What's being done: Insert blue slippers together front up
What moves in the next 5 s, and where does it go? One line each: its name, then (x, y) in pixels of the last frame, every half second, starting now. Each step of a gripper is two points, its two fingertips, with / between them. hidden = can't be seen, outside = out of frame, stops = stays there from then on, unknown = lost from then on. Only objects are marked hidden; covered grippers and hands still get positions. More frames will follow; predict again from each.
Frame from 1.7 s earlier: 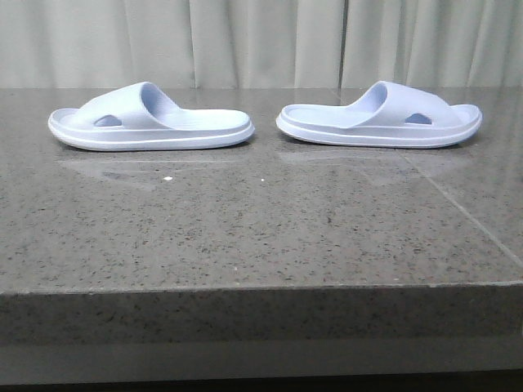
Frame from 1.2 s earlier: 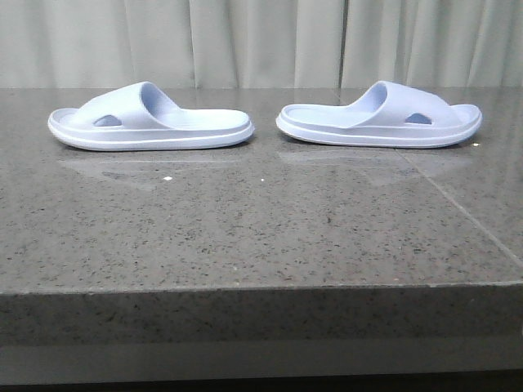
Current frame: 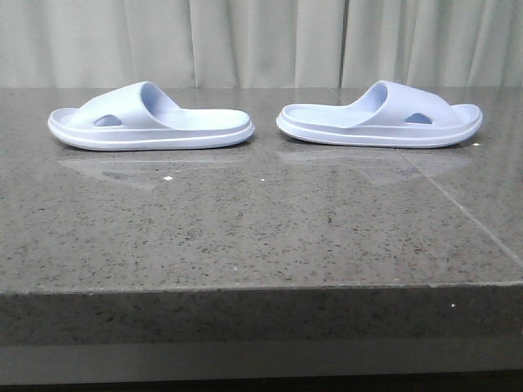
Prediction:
pale blue slipper: (150, 122) (150, 122) (150, 122) (150, 122) (150, 122) (150, 122) (150, 122) (150, 122) (153, 122) (163, 120) (163, 108)
left gripper: outside outside outside outside outside (14, 58)/(0, 85) (44, 89)/(25, 112) (69, 111)/(51, 132) (79, 110)/(67, 130) (88, 101)/(80, 116) (87, 91)/(81, 104)

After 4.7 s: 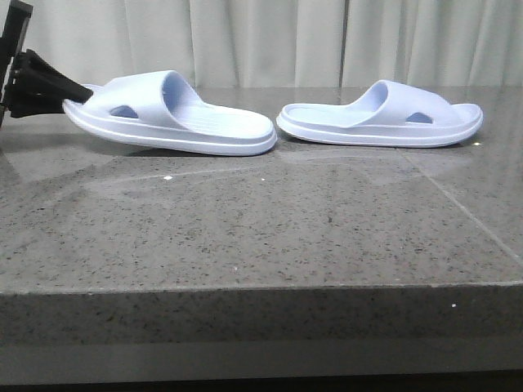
pale blue slipper: (168, 119) (161, 101) stops
pale blue slipper: (381, 119) (381, 119) (381, 119) (381, 119) (381, 119) (381, 119) (381, 119) (379, 119) (370, 118) (392, 101) (401, 62)
left gripper: (92, 96)/(85, 109) (84, 88)/(78, 102) stops
right gripper: outside outside outside outside outside outside (457, 104)/(494, 128) (449, 107)/(473, 128) (440, 107)/(455, 125) (464, 81)/(475, 98) (478, 44)/(489, 63)

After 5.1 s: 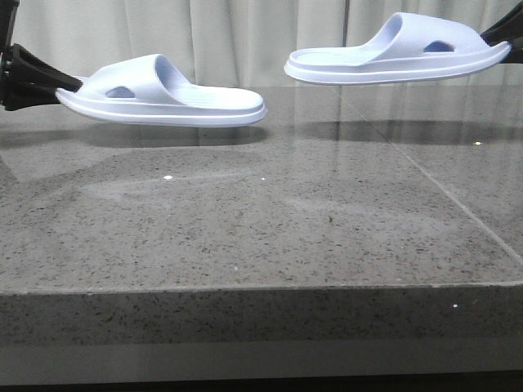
pale blue slipper: (159, 97) (159, 97) (159, 97) (180, 102) (201, 107) (217, 111) (214, 111) (211, 112) (209, 107) (207, 125) (207, 128)
pale blue slipper: (400, 55) (395, 56) (339, 67) (312, 74) (286, 82) (264, 88) (260, 88) (256, 88) (261, 79) (261, 94) (261, 96)
left gripper: (83, 87)/(77, 100) (83, 87)/(77, 100) (83, 87)/(77, 100) (106, 85)/(100, 98) (129, 82)/(123, 95) (147, 81)/(142, 93) (144, 82)/(138, 94) (141, 82)/(135, 95) (133, 79)/(122, 103) (116, 69)/(99, 117) (82, 82)/(73, 101)
right gripper: (478, 38)/(489, 59) (474, 39)/(485, 60) (415, 51)/(425, 69) (384, 57)/(394, 74) (353, 63)/(363, 79) (328, 69)/(338, 83) (324, 69)/(333, 83) (319, 69)/(329, 83) (319, 50)/(313, 93) (358, 56)/(367, 90) (391, 83)/(399, 98)

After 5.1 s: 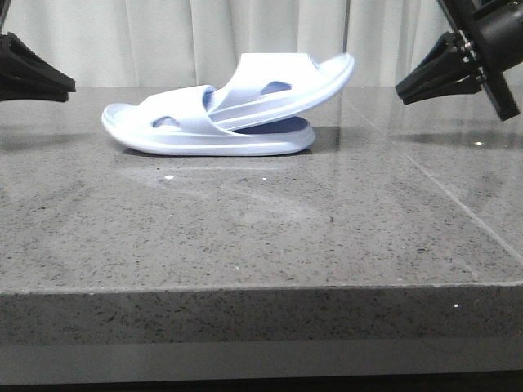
left gripper: (75, 85)/(68, 96) (50, 57)/(43, 68) outside outside outside outside outside outside outside outside outside
right gripper: (397, 89)/(404, 100) (460, 51)/(471, 62) outside outside outside outside outside outside outside outside outside

